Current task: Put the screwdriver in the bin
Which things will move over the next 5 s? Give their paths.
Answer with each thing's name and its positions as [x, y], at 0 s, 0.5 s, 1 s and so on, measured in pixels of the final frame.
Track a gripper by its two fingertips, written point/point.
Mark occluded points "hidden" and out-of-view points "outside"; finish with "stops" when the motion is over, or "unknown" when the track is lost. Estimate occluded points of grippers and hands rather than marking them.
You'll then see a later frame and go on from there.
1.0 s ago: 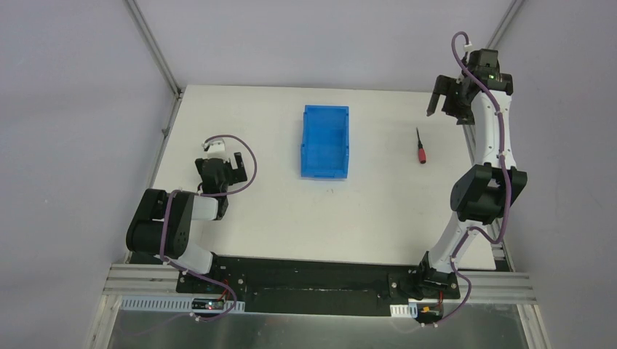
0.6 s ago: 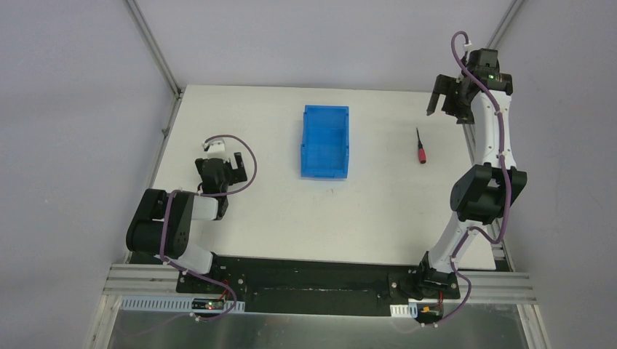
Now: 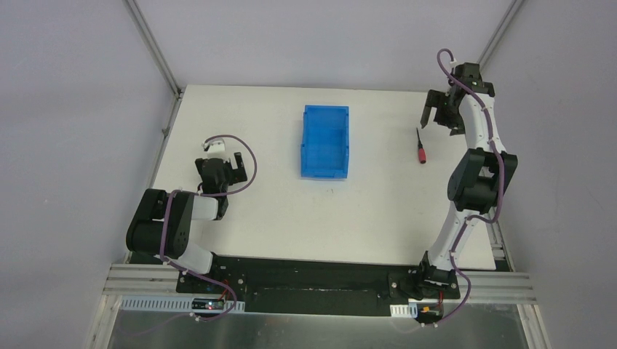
red-handled screwdriver: [420, 146] [420, 146] [420, 146] [420, 146] [420, 145] [423, 142] [427, 135] [422, 129] [396, 120] [364, 116] [338, 124]
right gripper: [422, 126]/[452, 134] [416, 138]/[444, 145] [411, 149]/[435, 154] [415, 152]/[428, 154] [417, 152]/[424, 153] [419, 147]/[426, 148] [423, 141]/[431, 142] [418, 135]/[426, 136] [392, 126]/[400, 127] [360, 122]/[368, 123] [334, 129]/[342, 130]

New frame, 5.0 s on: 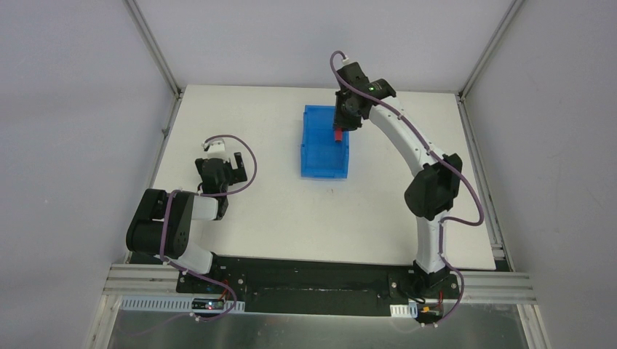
red-handled screwdriver: [338, 123] [330, 131] [327, 138] [326, 147] stops
right gripper: [335, 129]/[342, 130] [326, 137]/[334, 138] [324, 144]/[331, 145] [322, 153]/[330, 153] [321, 158]/[329, 159] [316, 158]/[335, 159] [314, 146]/[336, 148] [310, 126]/[338, 128] [320, 119]/[349, 121] [379, 111]/[410, 115] [412, 124]/[445, 131]

